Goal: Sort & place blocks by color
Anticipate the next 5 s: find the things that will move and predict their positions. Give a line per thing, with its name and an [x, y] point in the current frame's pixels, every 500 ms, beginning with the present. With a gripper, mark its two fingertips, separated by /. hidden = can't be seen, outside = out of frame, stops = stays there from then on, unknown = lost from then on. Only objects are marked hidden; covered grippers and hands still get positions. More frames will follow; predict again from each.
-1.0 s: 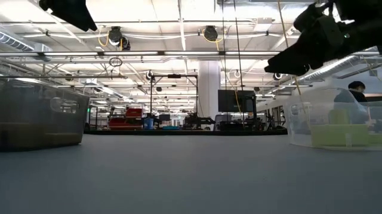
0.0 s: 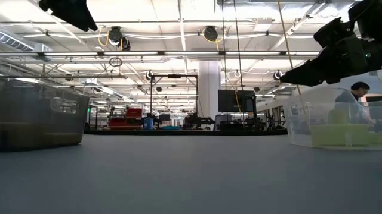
robot's left gripper: [88, 32]/[97, 31] [101, 69]/[110, 68] [99, 90]/[110, 89] [105, 86]/[116, 84] [108, 85]/[117, 81] [104, 91]/[113, 89] [104, 91]/[113, 88] [101, 75]/[110, 69] [87, 56]/[96, 48] [66, 43]/[75, 33] [57, 41]/[67, 32]
robot's right gripper: [286, 77]/[281, 80] [286, 78]/[281, 81] [287, 78]/[282, 82] [287, 80]/[282, 84] [287, 80]/[282, 84] [287, 80]/[282, 83] [287, 80]/[282, 83] [288, 56]/[283, 63] [287, 42]/[287, 51] [289, 45]/[294, 52] [301, 55]/[311, 59]

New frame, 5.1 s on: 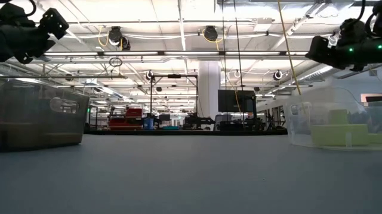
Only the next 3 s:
robot's right gripper: [305, 56]/[315, 60] [314, 58]/[327, 61] stops

